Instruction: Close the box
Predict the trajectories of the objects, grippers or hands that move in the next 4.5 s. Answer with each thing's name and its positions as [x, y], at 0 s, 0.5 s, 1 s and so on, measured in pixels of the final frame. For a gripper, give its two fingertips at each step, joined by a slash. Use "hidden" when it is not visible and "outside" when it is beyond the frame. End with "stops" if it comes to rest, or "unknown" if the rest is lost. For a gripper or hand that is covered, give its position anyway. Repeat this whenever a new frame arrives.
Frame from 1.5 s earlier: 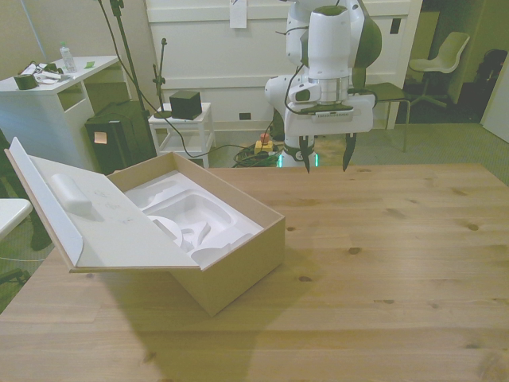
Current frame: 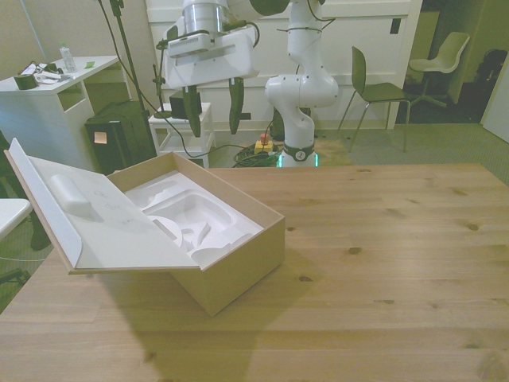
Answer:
cardboard box lid: [94, 215] [94, 215] [94, 215] [94, 215] [94, 216] [94, 216] [95, 218] [108, 210] [127, 196] [148, 178]
gripper: [198, 129]/[231, 126] [137, 117]/[163, 116] [89, 92]/[111, 90] [48, 74]/[62, 69] [14, 109]/[24, 110] outside outside [12, 191]/[23, 201] [79, 187]/[99, 179] [116, 168]/[138, 156]

